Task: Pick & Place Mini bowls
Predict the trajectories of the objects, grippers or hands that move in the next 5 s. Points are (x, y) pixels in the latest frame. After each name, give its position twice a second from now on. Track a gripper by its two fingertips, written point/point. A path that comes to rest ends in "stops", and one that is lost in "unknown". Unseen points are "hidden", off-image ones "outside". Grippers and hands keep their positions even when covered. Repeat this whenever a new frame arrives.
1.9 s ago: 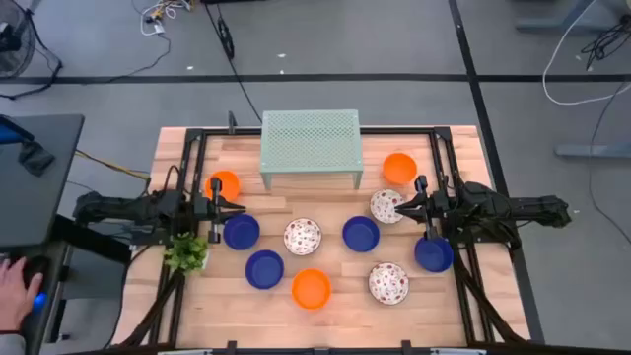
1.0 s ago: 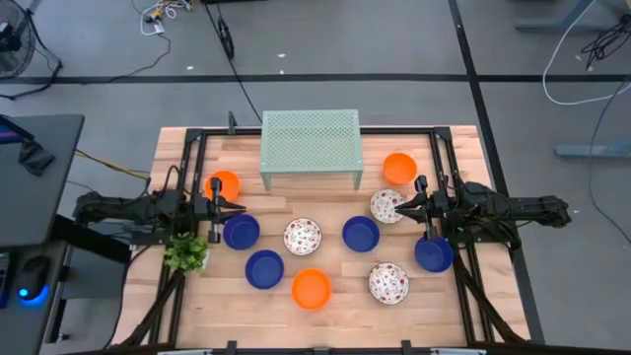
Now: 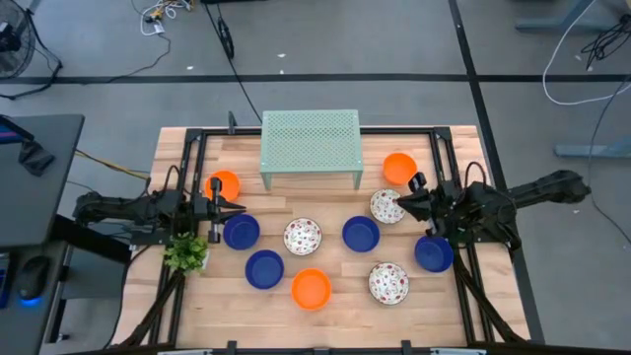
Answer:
blue mini bowl: (361, 234) (361, 234) (361, 234) (361, 234) (359, 232) (351, 223) (336, 201) (320, 137) (312, 114) (310, 117) (309, 118)
robot's right gripper: (397, 204)/(396, 201) (366, 213)/(366, 209) (363, 249)/(362, 237) (358, 256)/(357, 244) (358, 251)/(357, 241) (359, 248)/(359, 248) (339, 221)/(339, 220) (316, 135)/(316, 135) (309, 131)/(309, 131) stops

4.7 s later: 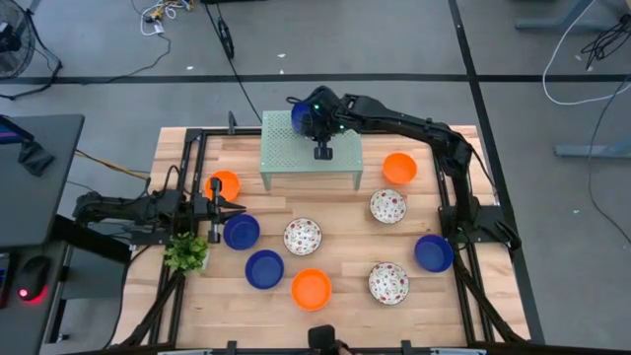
white floral mini bowl: (303, 237) (303, 237) (303, 237) (303, 237) (304, 236) (305, 234) (307, 233) (320, 191) (344, 123) stops
robot's right gripper: (309, 135)/(309, 134) (310, 134)/(310, 129) (312, 172)/(311, 163) (317, 254)/(313, 247) (318, 256)/(313, 248) (314, 253)/(311, 247) (314, 250)/(314, 250) (324, 210)/(324, 209) (343, 142)/(343, 141) stops

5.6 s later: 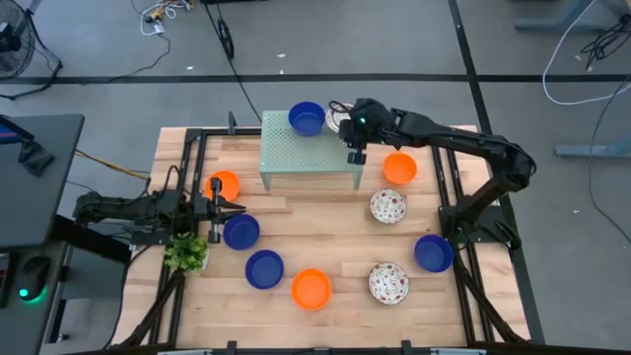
orange mini bowl: (222, 186) (222, 186) (222, 186) (222, 186) (222, 186) (222, 186) (221, 186) (219, 186) (218, 185) (217, 176) (231, 156)
robot's left gripper: (246, 208)/(246, 211) (246, 208)/(246, 211) (245, 208)/(245, 210) (229, 199)/(228, 202) (241, 185)/(242, 186) (233, 196)/(238, 205) (227, 192)/(233, 199) (233, 191)/(237, 193) (229, 193)/(234, 197) (233, 191)/(233, 192) (253, 156)/(253, 156)
robot's right gripper: (342, 138)/(344, 128) (332, 202)/(332, 192) (338, 249)/(337, 241) (342, 241)/(341, 234) (340, 230)/(340, 222) stops

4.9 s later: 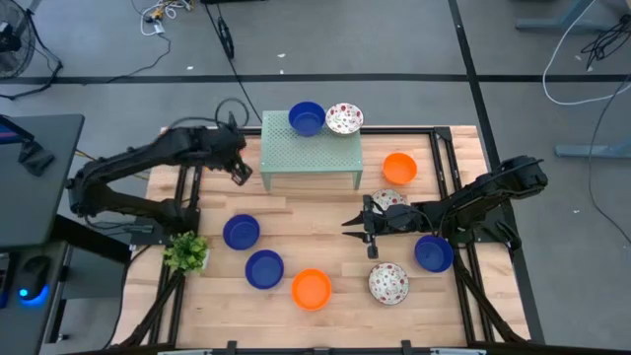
orange mini bowl: (217, 156) (286, 155) hidden hidden hidden (280, 142) stops
robot's left gripper: (240, 158)/(240, 158) (288, 172)/(288, 172) (285, 163)/(285, 163) (285, 155)/(285, 155) (283, 153)/(285, 161) (278, 180)/(279, 188) (282, 225)/(282, 234) (244, 245)/(245, 254) (243, 246)/(243, 257) (245, 247)/(246, 254) (247, 247)/(247, 252)

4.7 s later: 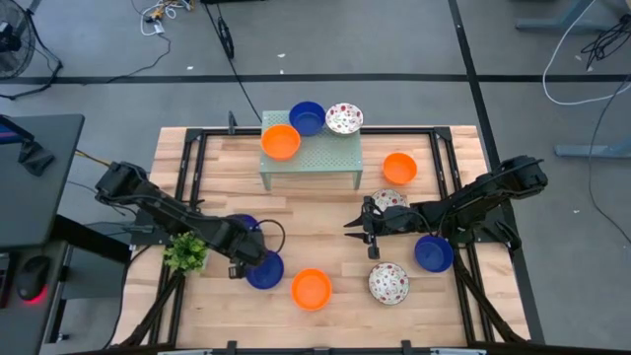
blue mini bowl: (242, 232) (243, 229) (253, 214) (278, 171) (297, 128) (304, 106) (306, 111) (306, 112) stops
robot's left gripper: (246, 246)/(246, 253) (247, 249)/(247, 249) (246, 234)/(246, 234) (280, 185)/(280, 185) (300, 135)/(300, 135) (302, 124)/(302, 124) (303, 128)/(303, 129) (303, 127)/(303, 128) (302, 126)/(302, 127) (302, 125)/(302, 127) (303, 120)/(303, 127)

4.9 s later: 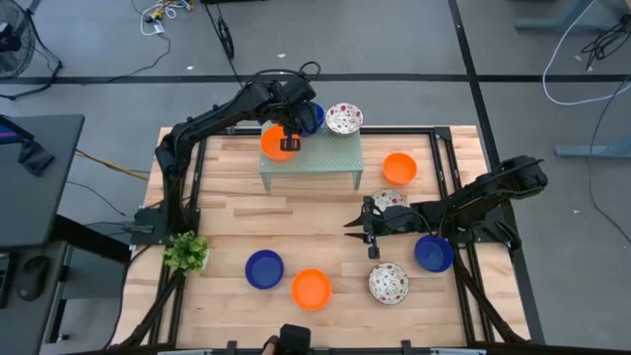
white floral mini bowl: (388, 206) (388, 206) (388, 206) (388, 206) (388, 206) (388, 206) (388, 206) (388, 206) (388, 206) (385, 206) (370, 205)
robot's left gripper: (302, 121)/(302, 127) (305, 121)/(305, 131) (307, 130)/(307, 131) (310, 124)/(310, 124) (304, 118)/(304, 118) (289, 157)/(289, 157) (284, 224)/(284, 224) (278, 227)/(278, 228) stops
robot's right gripper: (344, 234)/(344, 227) (344, 234)/(344, 227) (344, 234)/(344, 227) (345, 234)/(344, 227) (345, 235)/(345, 228) (346, 240)/(345, 232) (350, 234)/(350, 227) (379, 225)/(383, 211) (383, 229)/(384, 217) (380, 225)/(381, 222) (374, 229)/(374, 229)

